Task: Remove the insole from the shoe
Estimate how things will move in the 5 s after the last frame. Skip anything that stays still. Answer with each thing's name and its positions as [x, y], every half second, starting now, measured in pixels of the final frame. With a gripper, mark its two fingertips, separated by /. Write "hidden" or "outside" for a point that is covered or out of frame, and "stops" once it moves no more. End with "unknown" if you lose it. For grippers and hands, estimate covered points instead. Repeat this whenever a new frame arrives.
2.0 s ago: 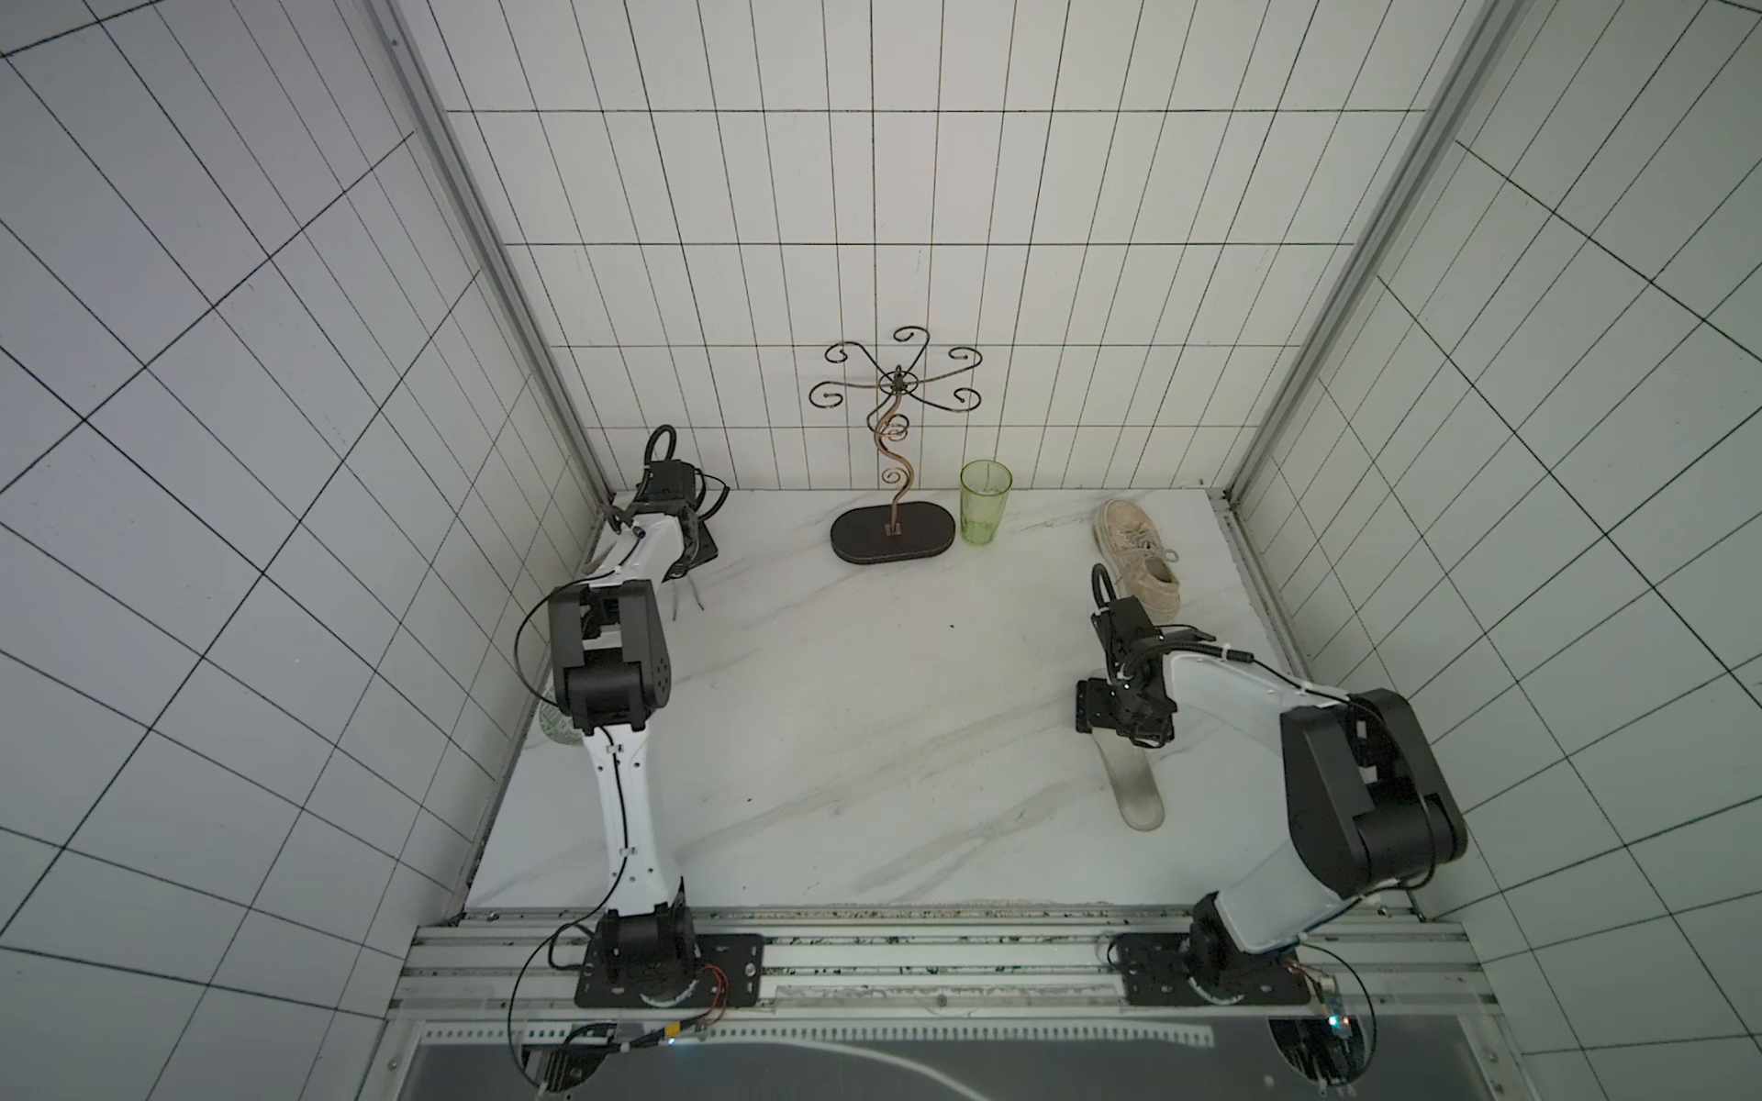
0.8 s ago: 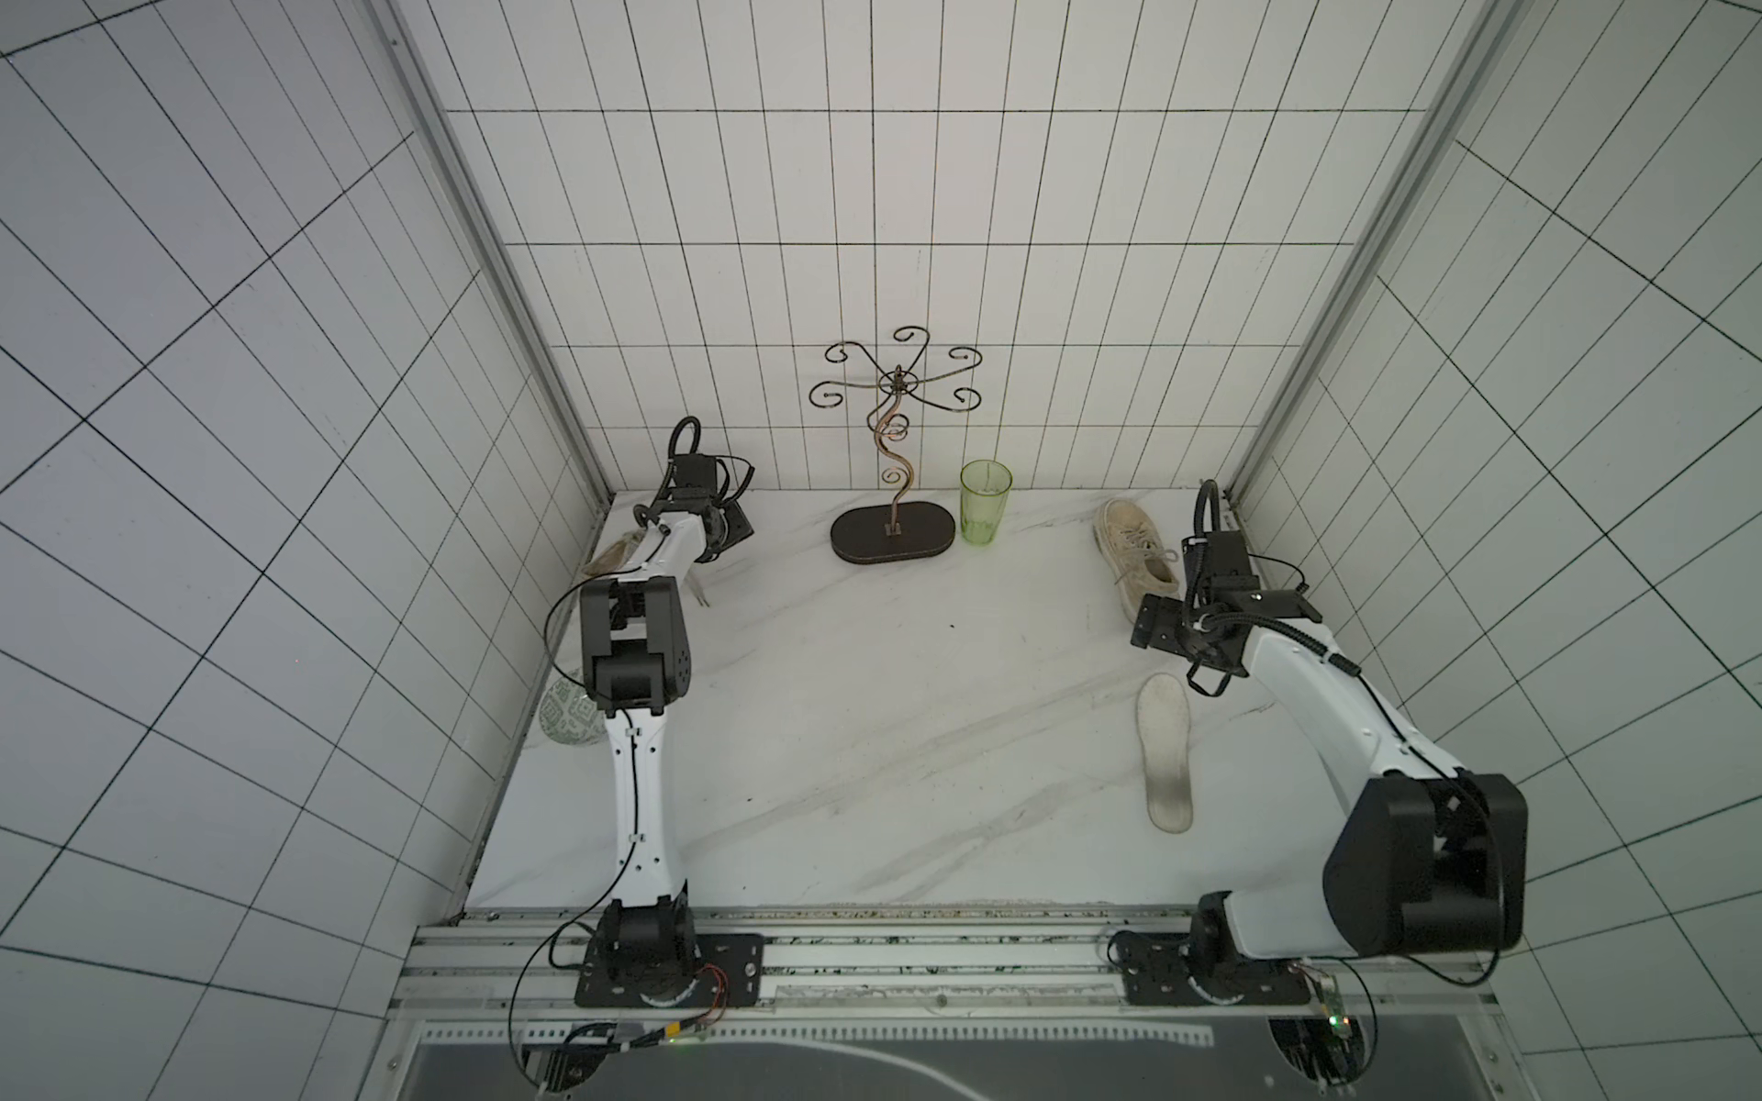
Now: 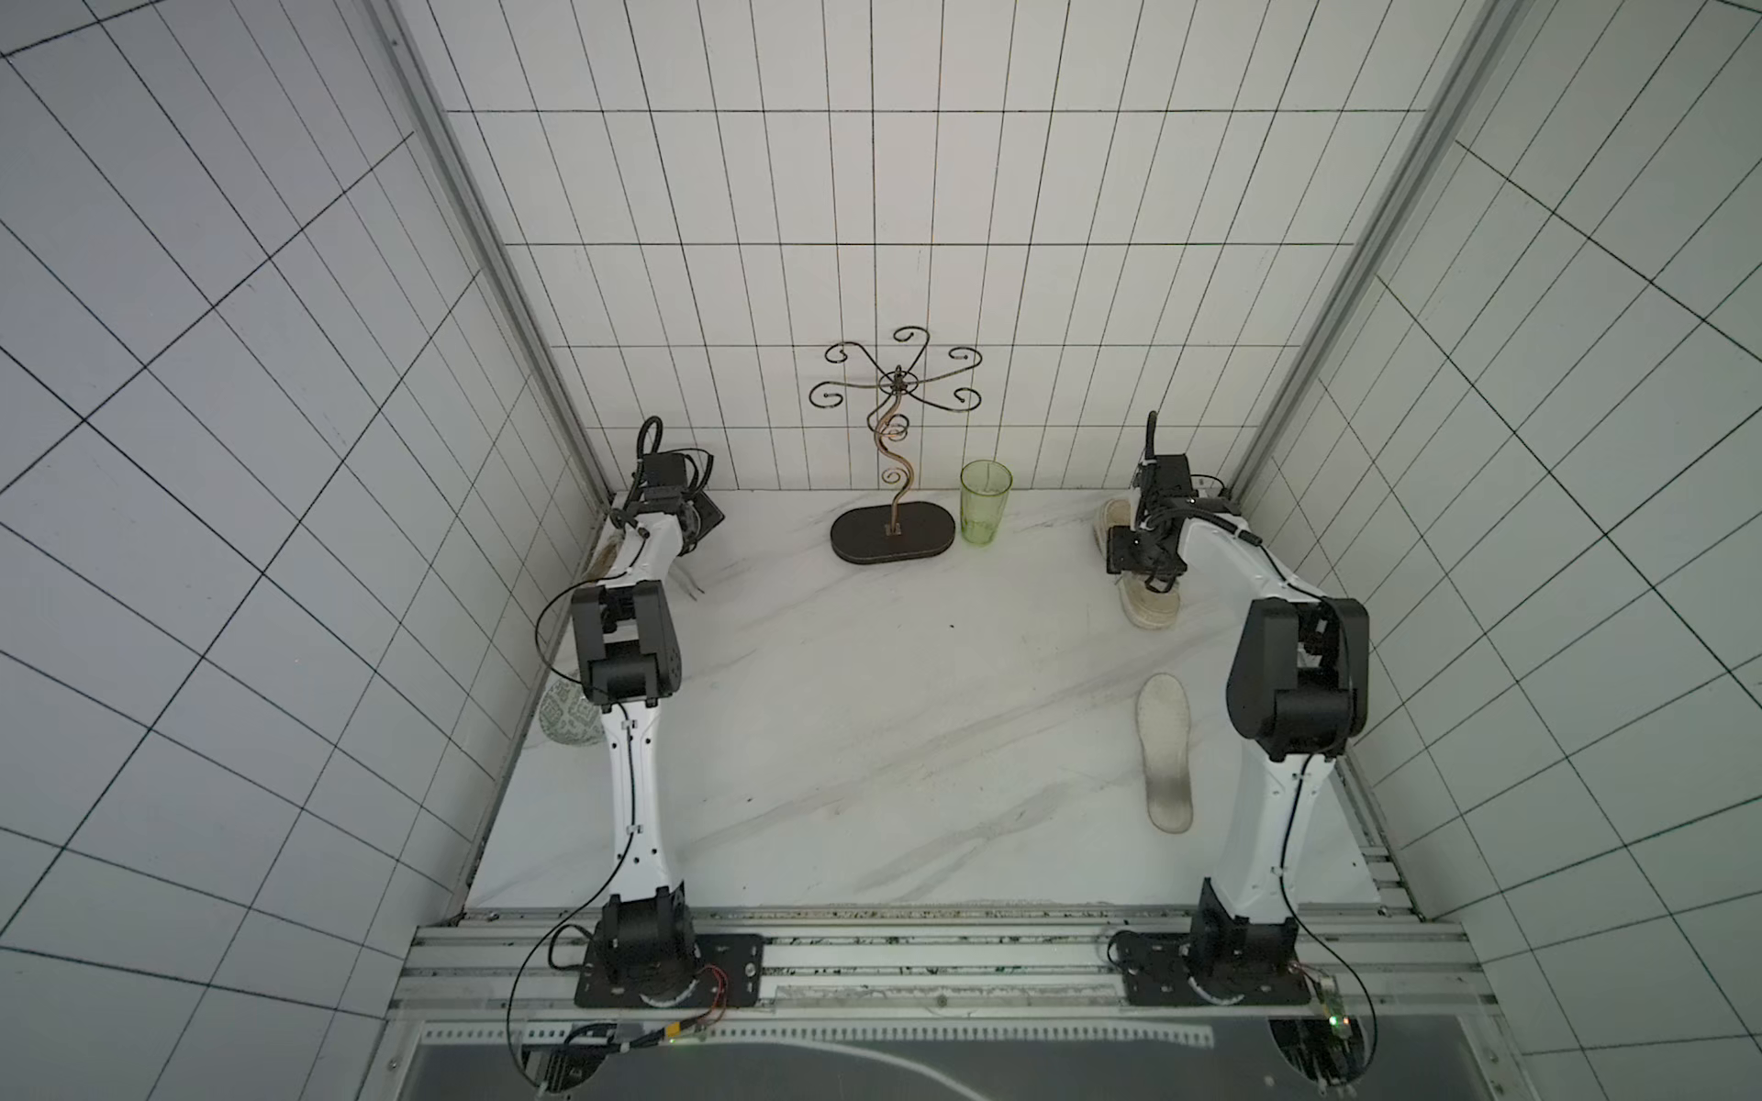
beige lace-up shoe: [1137, 559] [1137, 558] [1109, 570] [981, 634] [917, 672] stops
left gripper: [655, 550]/[683, 553] [694, 524]/[722, 528] [740, 533]/[766, 535] [752, 610]/[770, 617] [771, 669]/[785, 684] [841, 708]/[845, 735] [919, 711]/[918, 744] [943, 695]/[941, 727] [939, 689]/[935, 716] [935, 686]/[930, 707] [920, 682]/[915, 700]
right gripper: [1115, 567]/[1142, 575] [1125, 579]/[1141, 584] [1110, 593]/[1122, 595] [1007, 674]/[1015, 668] [945, 706]/[956, 696] [982, 683]/[977, 658] [1028, 675]/[1004, 642] [1036, 685]/[1010, 653] [1017, 698]/[998, 672] [987, 713]/[976, 697] [959, 706]/[952, 693]

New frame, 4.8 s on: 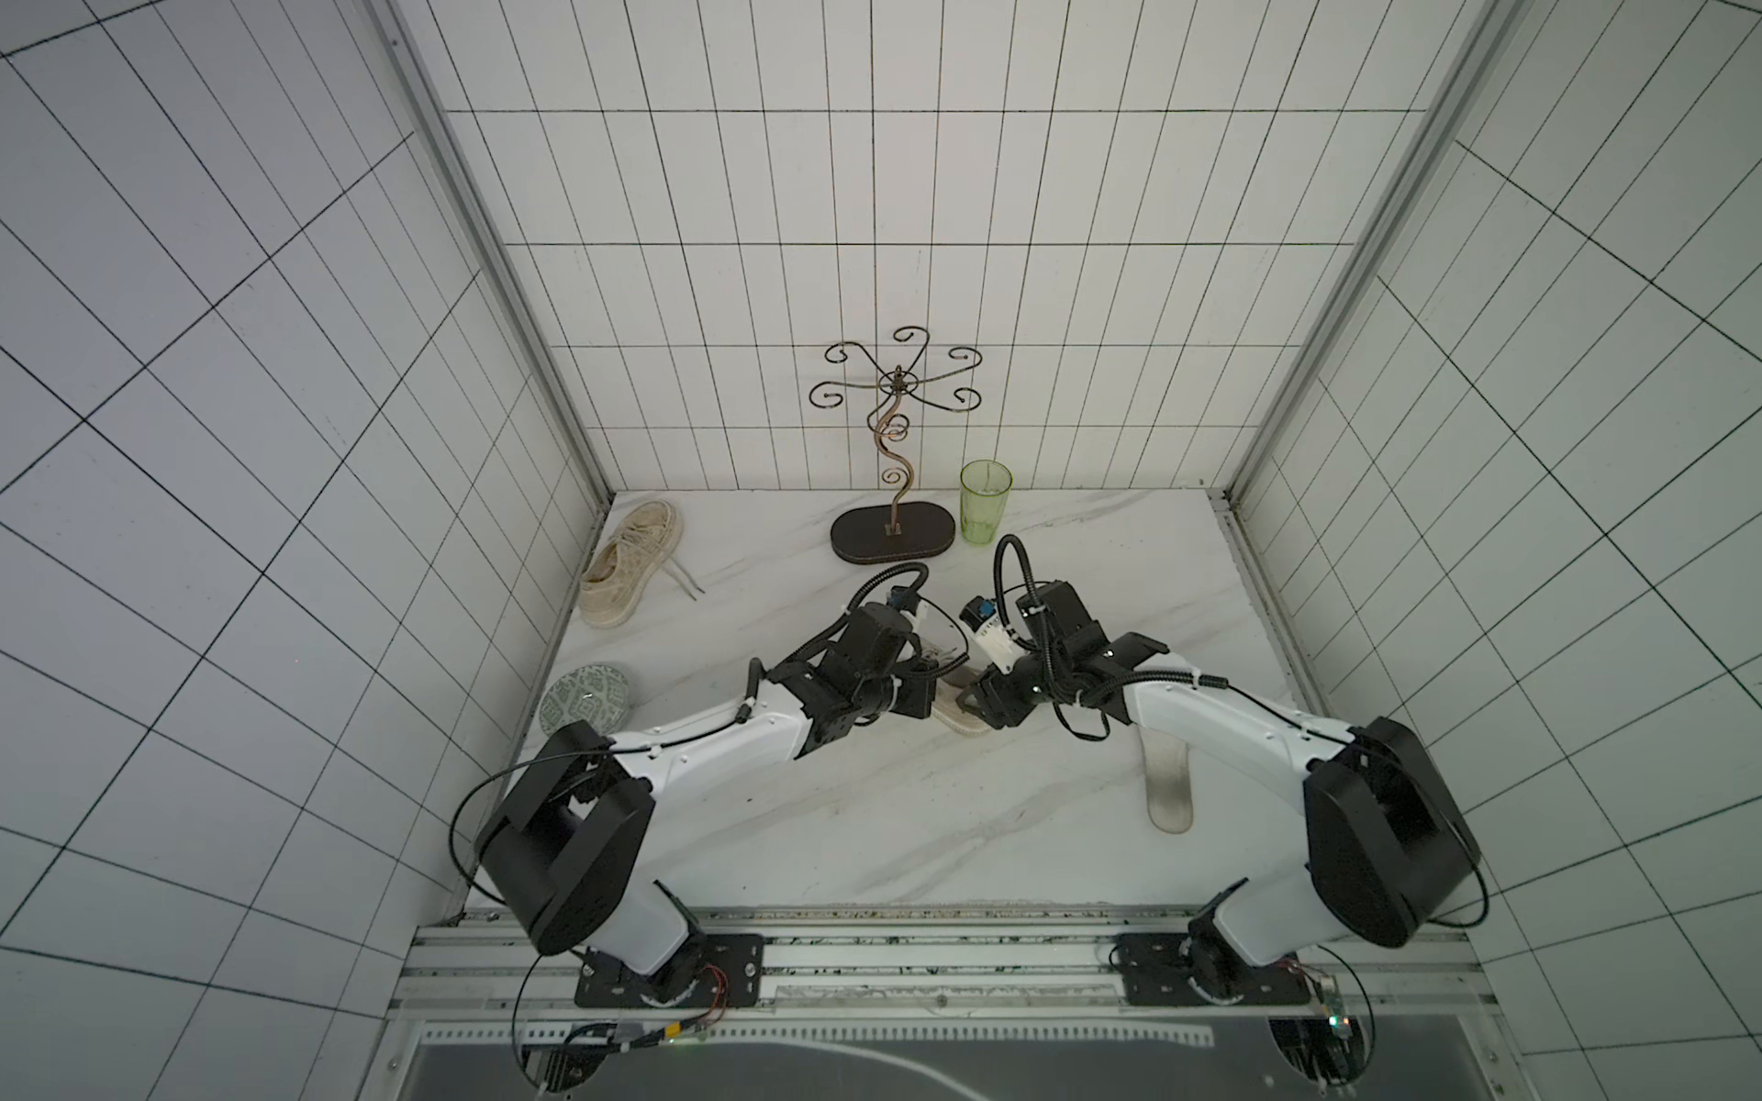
beige lace-up shoe: [922, 674] [916, 679] [905, 686] [899, 690] [900, 688] [900, 688] [906, 707] [908, 718] [911, 718] [917, 724] [917, 689]
left gripper: [928, 685]/[922, 705] [903, 669]/[898, 685] [860, 629]/[856, 642] [835, 632]/[830, 650] [835, 686]/[829, 712] [834, 639]/[829, 661] [837, 677]/[834, 696] [840, 702]/[840, 721] [848, 727]/[845, 746] [856, 735]/[856, 754] [854, 676]/[850, 695]
right gripper: [969, 710]/[961, 696] [949, 701]/[943, 691] [944, 700]/[941, 691] [940, 695]/[938, 686] [930, 694]/[929, 685] [922, 694]/[922, 685] [925, 699]/[925, 691] stops

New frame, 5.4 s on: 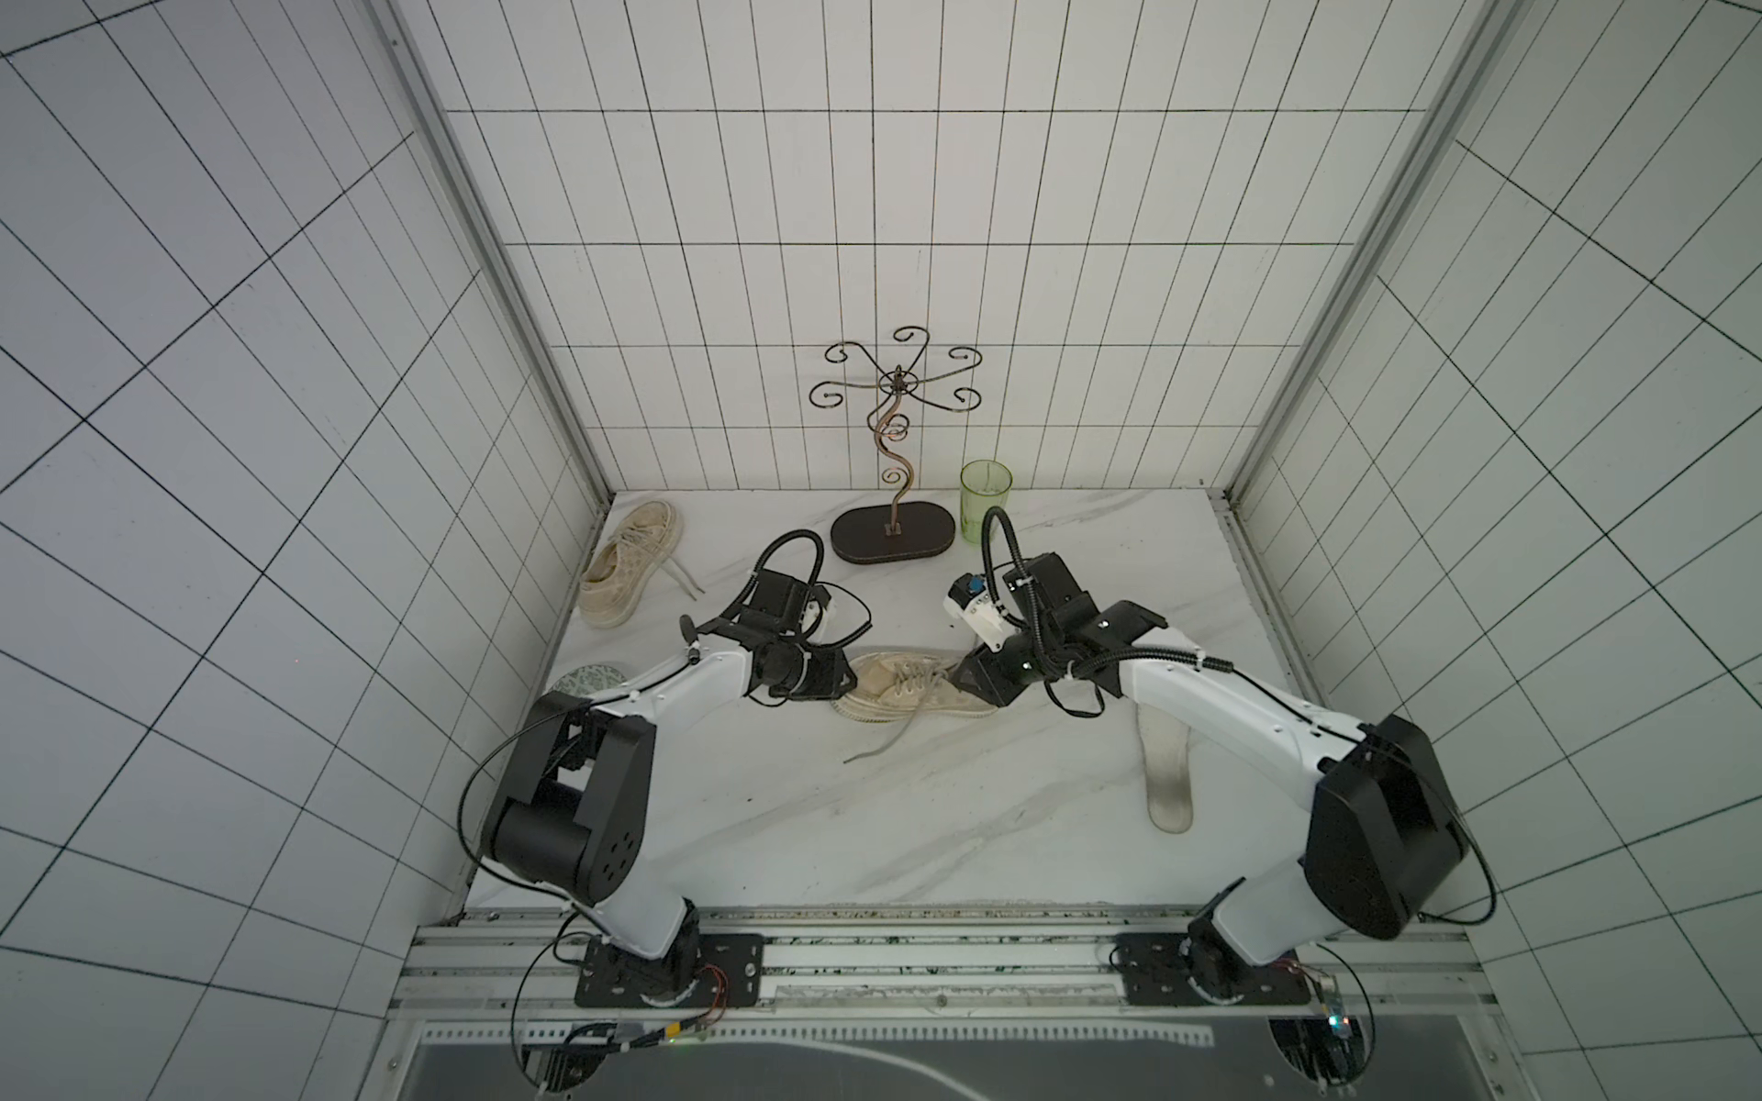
left gripper: [854, 672]/[848, 691] [854, 672]/[848, 691] [854, 666]/[848, 685] [854, 661]/[848, 680] [855, 652]/[846, 673] [855, 645]/[844, 667] stops

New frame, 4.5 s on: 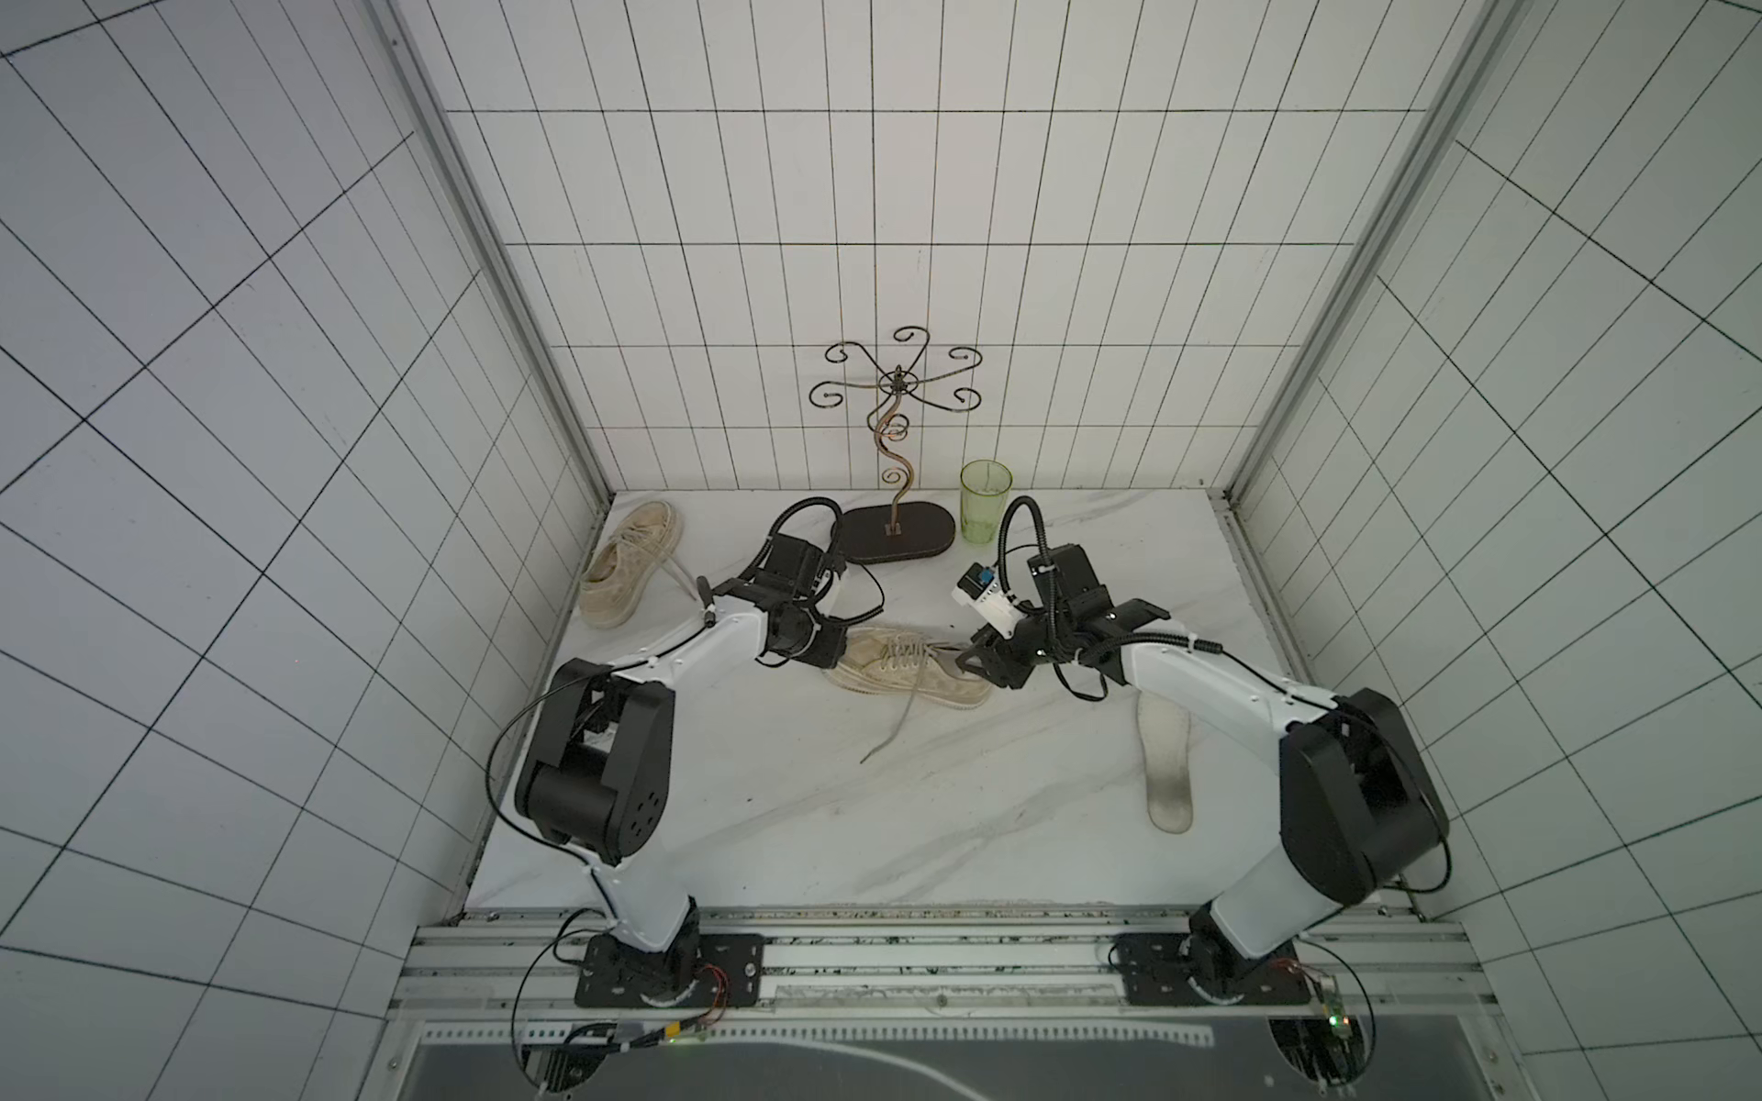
beige lace-up shoe: [908, 663] [908, 663] [915, 640] [901, 616] [870, 619] stops
off-white insole: hidden hidden hidden [1015, 609] [1127, 627] [1243, 703] [1234, 739] stops
left gripper: [845, 641]/[834, 666] [845, 639]/[834, 664] [853, 622]/[841, 647] [842, 605]/[830, 630] [811, 609]/[803, 634] [809, 611]/[801, 636] [809, 611]/[801, 636] [807, 607]/[800, 635] [800, 594]/[796, 628] [811, 591]/[806, 628] [878, 635]/[867, 674]
right gripper: [964, 669]/[958, 658] [960, 673]/[956, 663] [993, 656]/[990, 648] [1063, 637]/[1061, 629] [1151, 666]/[1148, 658] [1232, 728]/[1230, 720] [1228, 756]/[1228, 746] [1226, 748]/[1242, 727] [1155, 705]/[1175, 670] [1008, 662]/[982, 625] [945, 605]/[922, 577]

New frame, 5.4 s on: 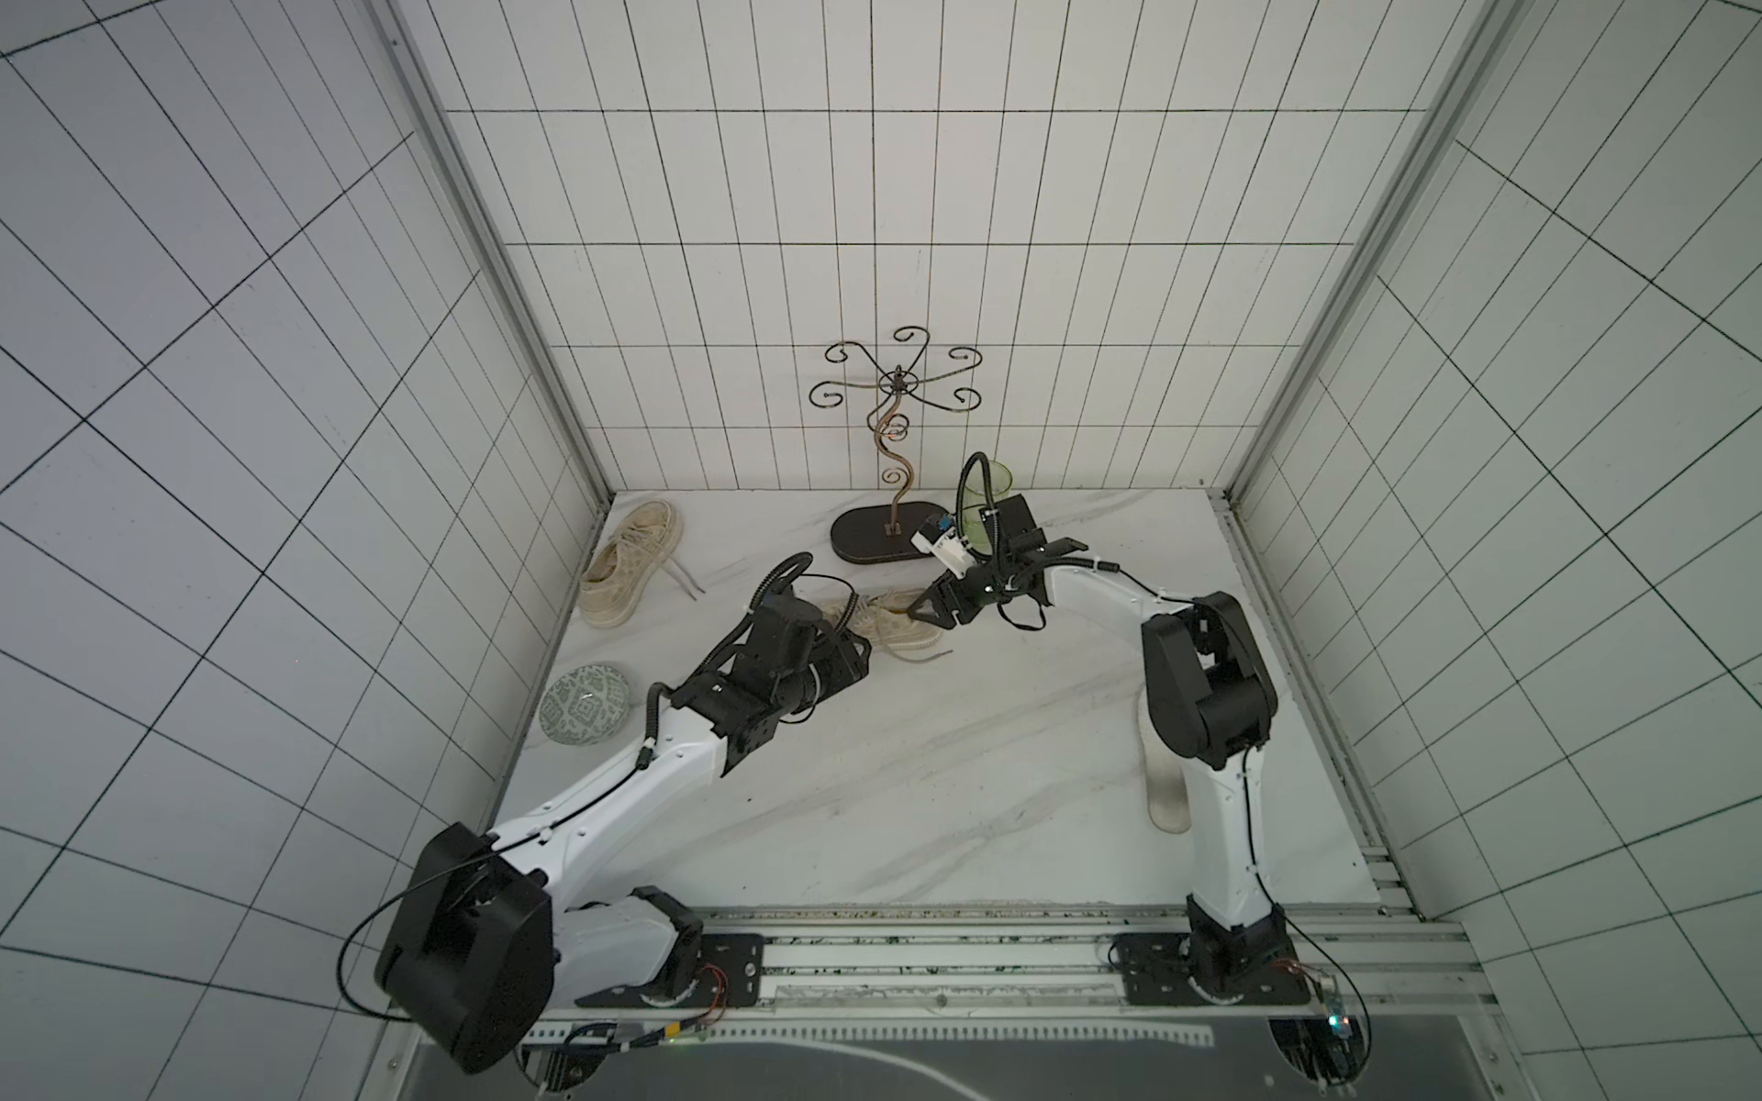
beige lace-up shoe: [862, 628] [842, 658] [845, 658] [796, 614] [741, 570] [704, 558] [689, 566] stops
left gripper: [867, 644]/[854, 683] [867, 663]/[848, 702] [867, 670]/[847, 691] [800, 629]/[801, 638] [728, 585]/[744, 587] [687, 571]/[703, 571] [666, 573]/[689, 573] [656, 545]/[691, 542] [667, 588]/[720, 585] [682, 635]/[749, 635] [687, 624]/[753, 624]
right gripper: [914, 617]/[908, 608] [881, 705]/[873, 696] [952, 664]/[924, 641] [982, 674]/[953, 648] [996, 689]/[967, 663] [998, 693]/[968, 668] [1009, 689]/[978, 663] [1078, 652]/[1057, 615] [1131, 668]/[1130, 621] [1137, 699]/[1146, 649] [1132, 694]/[1140, 644]

